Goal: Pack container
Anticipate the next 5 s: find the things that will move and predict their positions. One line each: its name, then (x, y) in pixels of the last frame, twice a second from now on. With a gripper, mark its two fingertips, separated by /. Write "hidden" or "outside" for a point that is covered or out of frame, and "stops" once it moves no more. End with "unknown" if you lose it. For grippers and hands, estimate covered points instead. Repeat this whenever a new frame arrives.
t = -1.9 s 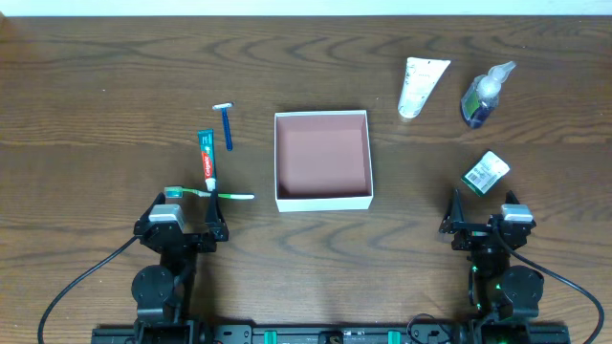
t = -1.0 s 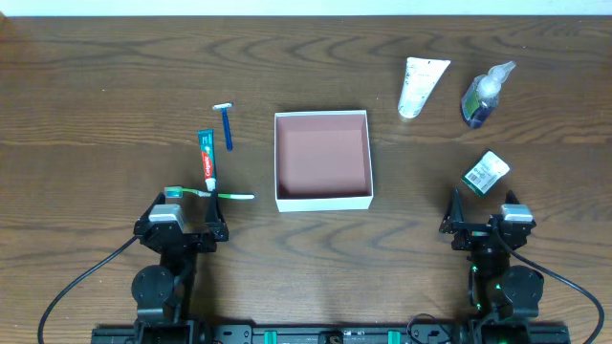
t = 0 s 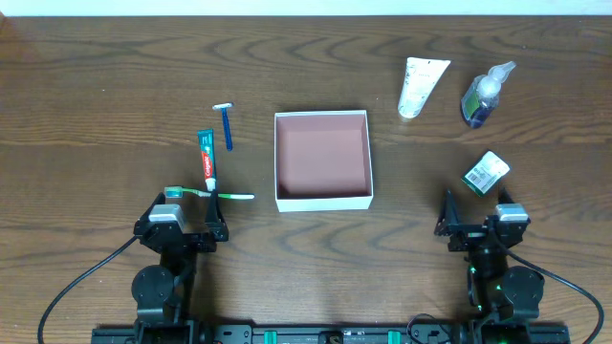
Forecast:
robot's right gripper: (447, 192)/(497, 190) (438, 191)/(486, 186) (448, 155)/(499, 151) (440, 81)/(492, 72) (427, 84)/(474, 72) (435, 60)/(486, 55) (425, 45)/(473, 33) (407, 67)/(438, 48) (412, 76)/(435, 60) (428, 77)/(440, 69) (428, 75)/(439, 68)

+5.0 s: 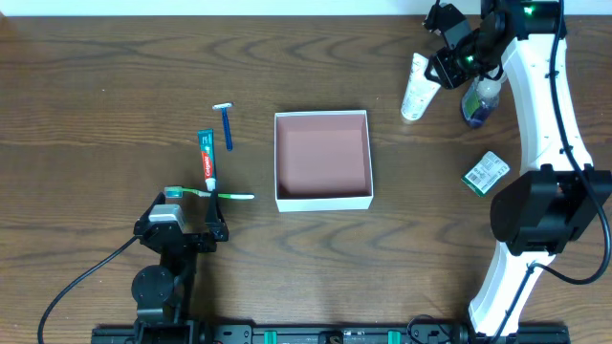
white lotion tube: (422, 87) (420, 86) (419, 87) (396, 65) (351, 86) (347, 108) (346, 117) (350, 114) stops
robot's right gripper: (428, 75)/(439, 68) (425, 71)/(425, 71) (425, 70)/(425, 70) (406, 48)/(406, 48) (352, 71)/(352, 71) (344, 96)/(344, 96) (343, 97)/(343, 97) (350, 92)/(350, 92) (348, 98)/(348, 98) (344, 113)/(350, 85) (334, 104)/(344, 73)

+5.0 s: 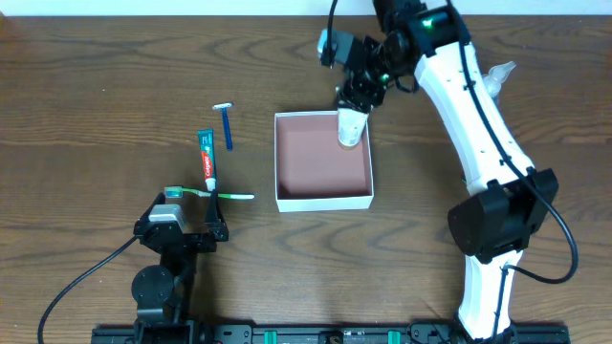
clear soap pump bottle: (484, 97) (484, 97) (484, 97) (484, 97) (480, 101) (474, 107) (470, 109) (420, 104) (367, 99) (339, 119) (339, 129)
robot's right gripper: (334, 104)/(344, 73) (369, 35)/(403, 17) (487, 46)/(530, 62) (487, 68)/(523, 84) (485, 74)/(507, 84) (490, 76)/(499, 79) (480, 76)/(488, 79) (478, 36)/(488, 36) (368, 69)/(377, 65) (325, 95)/(334, 90) (324, 103)/(332, 99)

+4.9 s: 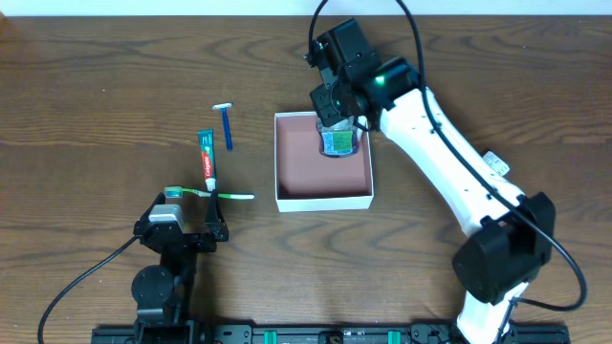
clear soap pump bottle: (338, 129) (339, 128) (331, 126) (323, 124) (317, 124) (317, 124) hidden (317, 122) (315, 121) stops
robot's right gripper: (323, 102)/(332, 98) (325, 103)/(333, 99) (315, 105)/(337, 93) (294, 126)/(318, 109) (290, 115)/(318, 94) (299, 136)/(325, 117) (312, 141)/(315, 139) (319, 143)/(321, 142) (325, 138)/(326, 137) (321, 133)/(323, 132) (320, 128)/(321, 128)

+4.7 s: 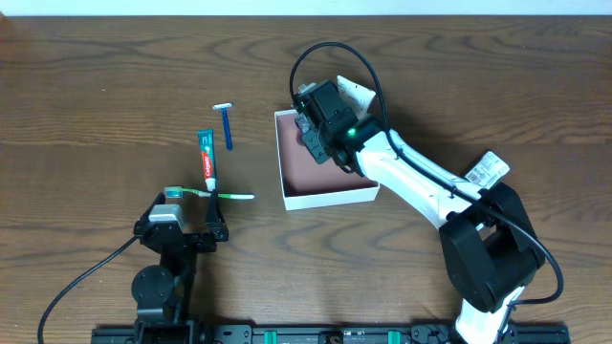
robot's right gripper: (321, 132)/(323, 131) (320, 128)/(321, 127) (314, 144)/(326, 135) (313, 133)/(343, 112) (424, 125)/(471, 125) (478, 142)/(531, 164) (490, 138)/(532, 169) (471, 150)/(507, 179) (465, 158)/(500, 186) (464, 159)/(489, 181) (464, 160)/(485, 175)

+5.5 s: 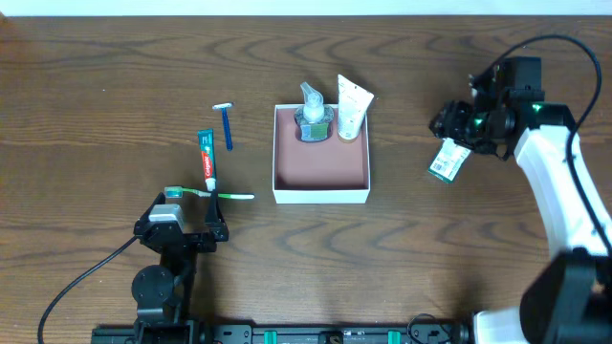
green and white soap packet: (449, 160) (449, 160) (449, 160) (449, 160) (448, 160) (434, 151) (391, 132) (350, 149) (343, 155) (337, 160) (336, 163)
robot's right gripper: (429, 123)/(453, 133) (420, 128)/(450, 136) (424, 152)/(454, 166) (436, 151)/(466, 168) (440, 154)/(458, 164) (424, 143)/(442, 152) (377, 127)/(395, 131) (335, 146)/(355, 147) (335, 134)/(355, 134) (333, 134)/(360, 133) (326, 136)/(361, 134)

